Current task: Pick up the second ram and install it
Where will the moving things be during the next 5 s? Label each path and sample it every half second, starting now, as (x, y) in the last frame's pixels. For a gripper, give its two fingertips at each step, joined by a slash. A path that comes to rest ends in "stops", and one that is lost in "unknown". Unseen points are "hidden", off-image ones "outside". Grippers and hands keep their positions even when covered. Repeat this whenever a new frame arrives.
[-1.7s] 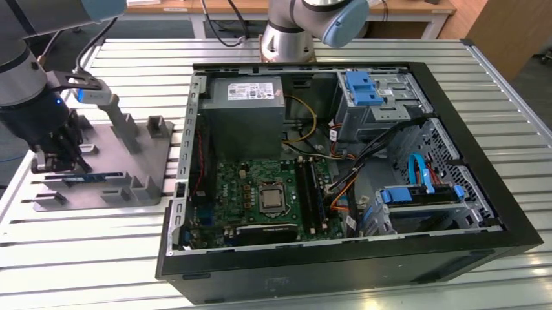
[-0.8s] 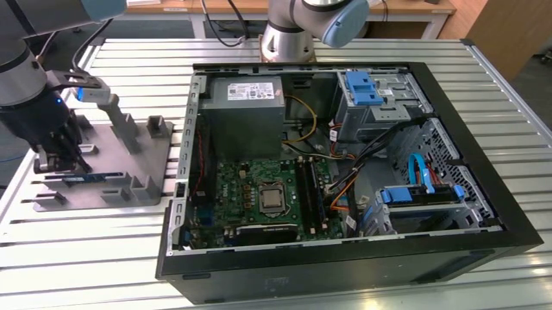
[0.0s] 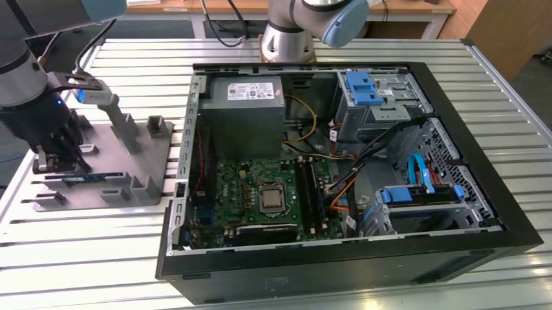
gripper: (82, 172)/(82, 172) (82, 173)/(82, 173) (82, 172)/(82, 173) (83, 169)/(80, 176) (83, 167)/(80, 176) (84, 164)/(81, 173) (84, 165)/(81, 174) (85, 168)/(82, 178) (86, 170)/(84, 179) (88, 172)/(86, 181) (90, 174)/(88, 183)

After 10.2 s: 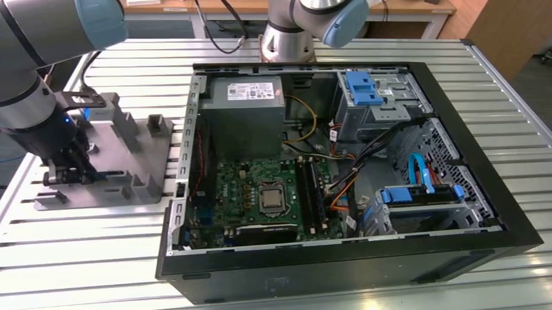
RAM stick: (85, 177) (85, 177) (85, 177) (85, 176) (85, 176) (85, 176) (85, 176) (84, 173) (81, 170) (79, 167) (78, 165)
gripper: (89, 174)/(87, 183) (88, 172)/(86, 181) (88, 172)/(86, 181) (87, 175)/(87, 178) (87, 175)/(87, 177) (87, 175)/(87, 177) (87, 175)/(87, 177) (85, 173)/(84, 175) (81, 169)/(81, 171) (79, 167)/(79, 169) (78, 165)/(77, 167)

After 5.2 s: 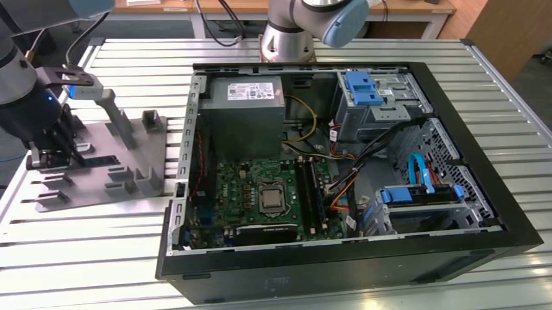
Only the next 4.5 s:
RAM stick: (78, 164) (76, 162) (74, 160) (72, 158) (70, 155) (69, 153) (67, 151) (65, 149) (63, 147) (61, 146)
gripper: (77, 164)/(77, 166) (75, 162)/(75, 164) (73, 160)/(73, 162) (72, 158)/(71, 160) (70, 156)/(69, 158) (68, 154)/(67, 156) (66, 152)/(66, 154) (65, 151)/(64, 153) (63, 148)/(62, 150) (60, 145)/(60, 147)

